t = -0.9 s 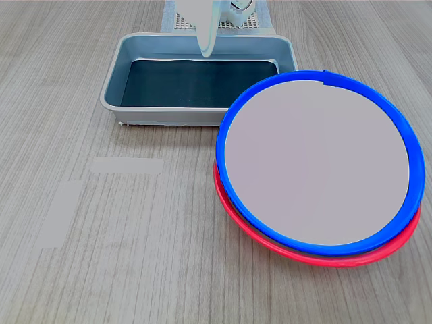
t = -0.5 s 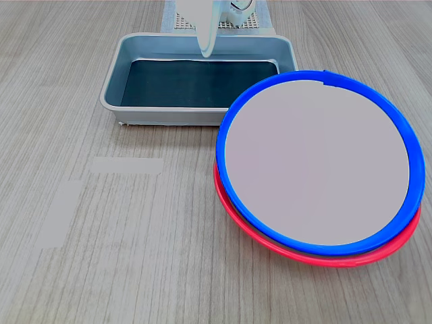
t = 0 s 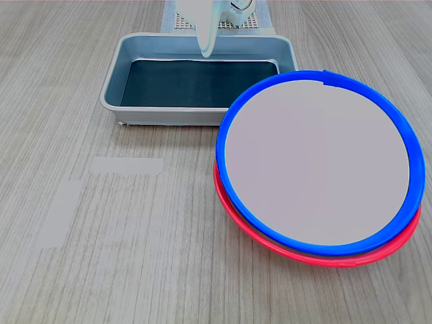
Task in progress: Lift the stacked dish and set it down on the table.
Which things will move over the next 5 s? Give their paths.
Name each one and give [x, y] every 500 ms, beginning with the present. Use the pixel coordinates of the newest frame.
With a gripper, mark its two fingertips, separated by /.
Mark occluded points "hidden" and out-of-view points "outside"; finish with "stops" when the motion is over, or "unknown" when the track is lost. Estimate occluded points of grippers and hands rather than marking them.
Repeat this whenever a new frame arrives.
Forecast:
blue-rimmed white bowl: [320, 163] [320, 163] [320, 163] [320, 163] [319, 164] [328, 163] [255, 164] [162, 165] [88, 173] [94, 189] [98, 187]
white robot gripper: [205, 52]/[207, 57] [217, 41]/[216, 48] [229, 30]/[226, 40] [298, 48]/[271, 56] [315, 90]/[290, 89] [299, 97]/[287, 97] [234, 96]/[229, 97] [158, 95]/[159, 96] [97, 101]/[104, 102] [108, 122]/[114, 122] [114, 129]/[119, 129]

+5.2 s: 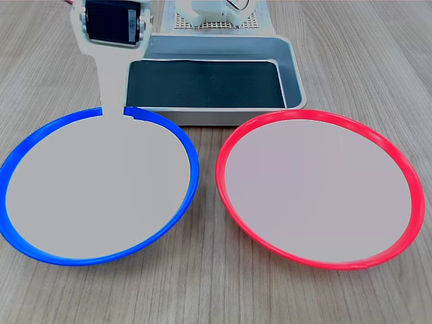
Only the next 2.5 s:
white robot gripper: [113, 131]/[119, 131] outside outside [210, 52]/[211, 57] stops

